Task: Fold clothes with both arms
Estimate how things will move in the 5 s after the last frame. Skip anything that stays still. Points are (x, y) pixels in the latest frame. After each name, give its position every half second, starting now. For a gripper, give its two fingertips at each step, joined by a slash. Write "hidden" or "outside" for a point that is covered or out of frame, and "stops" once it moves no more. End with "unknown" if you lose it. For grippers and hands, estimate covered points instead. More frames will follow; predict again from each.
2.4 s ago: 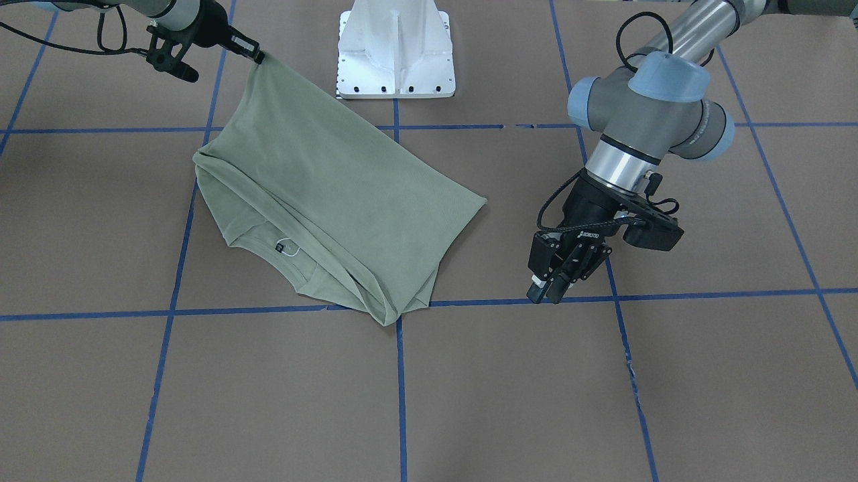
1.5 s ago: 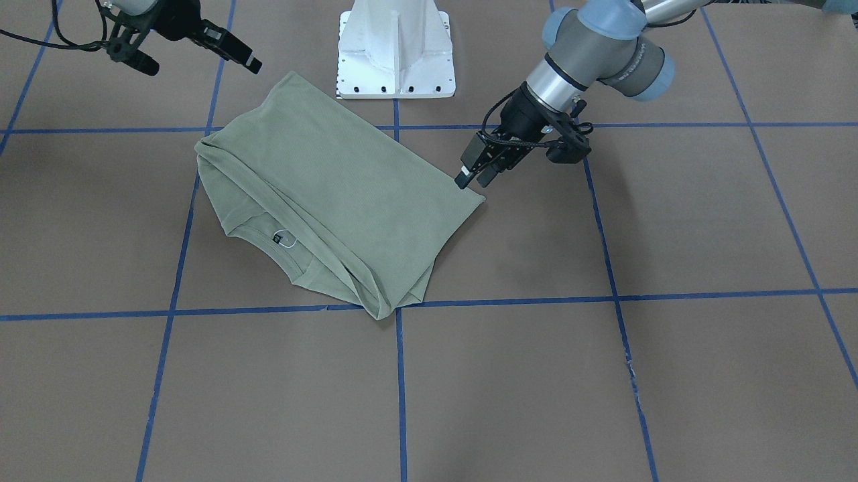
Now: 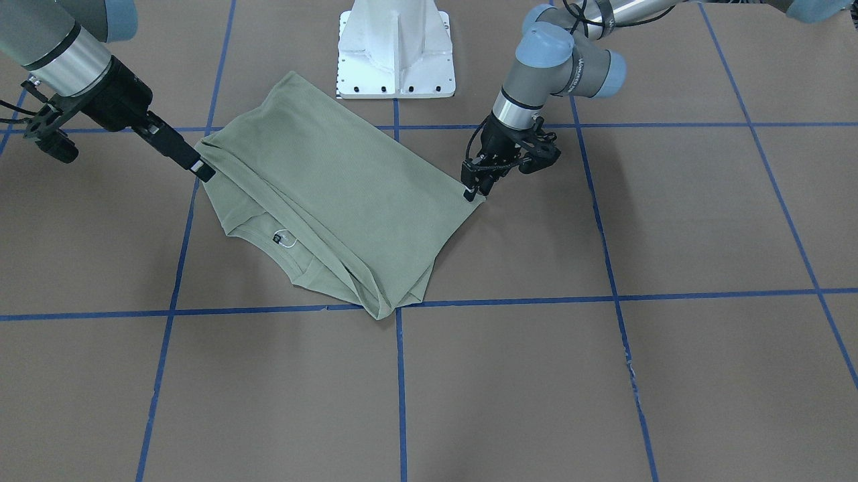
olive green T-shirt: (332, 198) (365, 224) (398, 250) (419, 268) (429, 281) (438, 293) stops
robot's left gripper: (482, 195)/(467, 201) (482, 208)/(481, 208) (528, 271)/(527, 272) (551, 381)/(550, 382) (563, 370)/(545, 377) (575, 323)/(552, 329) (588, 318)/(566, 324) (595, 316)/(574, 323) stops
robot's right gripper: (211, 178)/(187, 158) (216, 179)/(191, 159) (221, 183)/(196, 164) (240, 184)/(213, 167) (273, 191)/(243, 176) (331, 200)/(291, 194) (375, 187)/(328, 196) (388, 181)/(345, 197) (392, 177)/(351, 193) (389, 171)/(350, 186) (376, 172)/(337, 185)

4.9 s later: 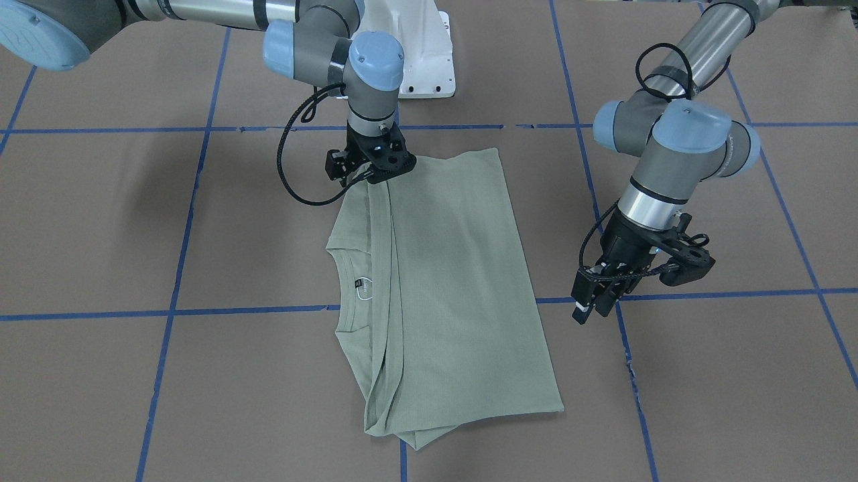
robot's left gripper: (599, 315)/(578, 322) (597, 313)/(576, 319) (596, 310)/(574, 315) (592, 301)/(571, 305) (591, 299)/(569, 303) (590, 298)/(568, 302) (589, 297)/(567, 301) (589, 296)/(566, 300) (588, 295)/(566, 299) stops
robot's right gripper: (383, 171)/(344, 185) (338, 177)/(299, 190) (330, 171)/(288, 185) (345, 172)/(299, 178) (362, 181)/(320, 170) (359, 187)/(322, 171) (355, 197)/(321, 179) (354, 202)/(322, 184) (350, 203)/(325, 188) (339, 197)/(337, 196) (343, 193)/(341, 192)

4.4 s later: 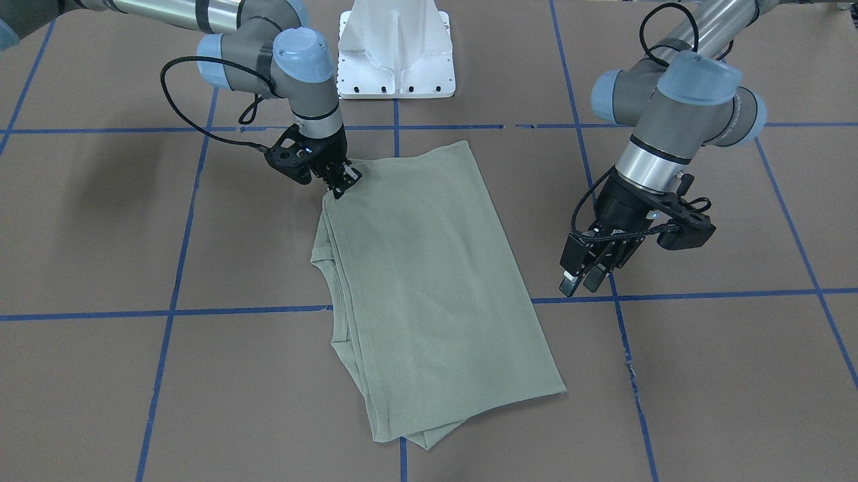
olive green T-shirt: (429, 295) (429, 295) (429, 293) (428, 288) (424, 284) (421, 280) (420, 278) (420, 278) (420, 278) (419, 277) (412, 262)
robot's left gripper: (588, 291)/(565, 294) (587, 289)/(565, 293) (584, 284)/(562, 288) (531, 218)/(512, 222) (477, 153)/(458, 161) (473, 126)/(455, 137) (472, 121)/(454, 132) (471, 125)/(454, 135) (471, 129)/(456, 139) (469, 131)/(457, 139) (460, 134)/(459, 135)
robot's right gripper: (340, 197)/(337, 195) (342, 194)/(340, 193) (343, 187)/(342, 186) (344, 166)/(343, 165) stops

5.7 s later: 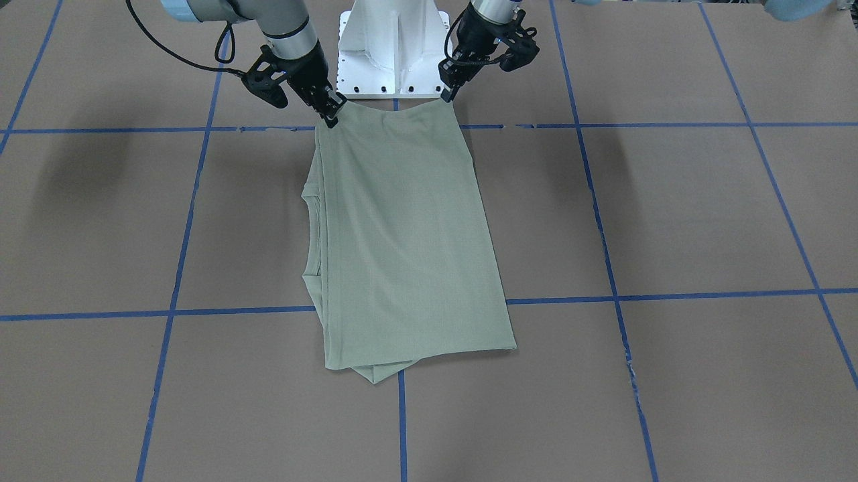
olive green T-shirt: (402, 241) (401, 248) (400, 255) (401, 262) (405, 273) stops
robot's left gripper: (445, 101)/(444, 101) (445, 84)/(444, 84) (464, 129)/(464, 129) (476, 200)/(475, 200) (494, 258)/(493, 258) (499, 283)/(499, 283) (521, 306)/(511, 310) (556, 335)/(532, 343) (583, 335)/(556, 338) (729, 334)/(680, 323) outside/(841, 298)
robot's right gripper: (334, 125)/(332, 125) (324, 115)/(322, 114) (325, 164)/(323, 162) (334, 230)/(332, 228) (338, 287)/(337, 285) (341, 297)/(339, 295) (337, 310)/(328, 303) (305, 364)/(269, 342) (266, 376)/(222, 352) (81, 376)/(30, 363) outside

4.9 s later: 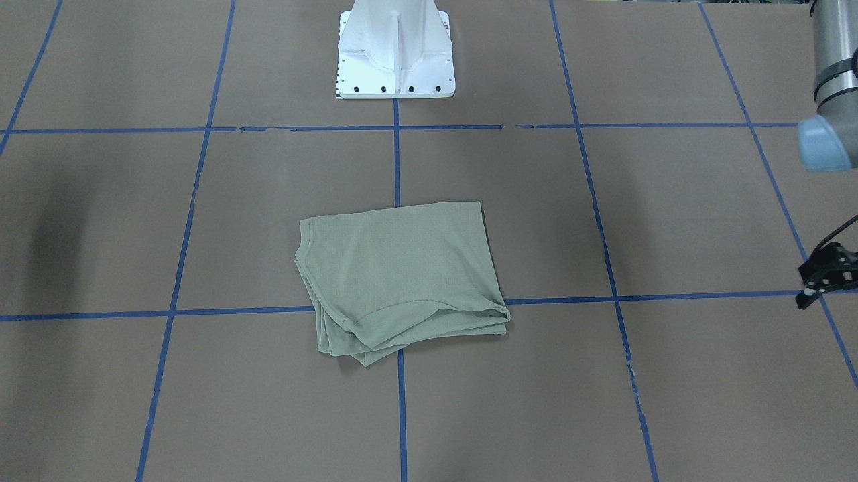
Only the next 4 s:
robot's left gripper: outside/(799, 306) outside outside outside outside outside stops

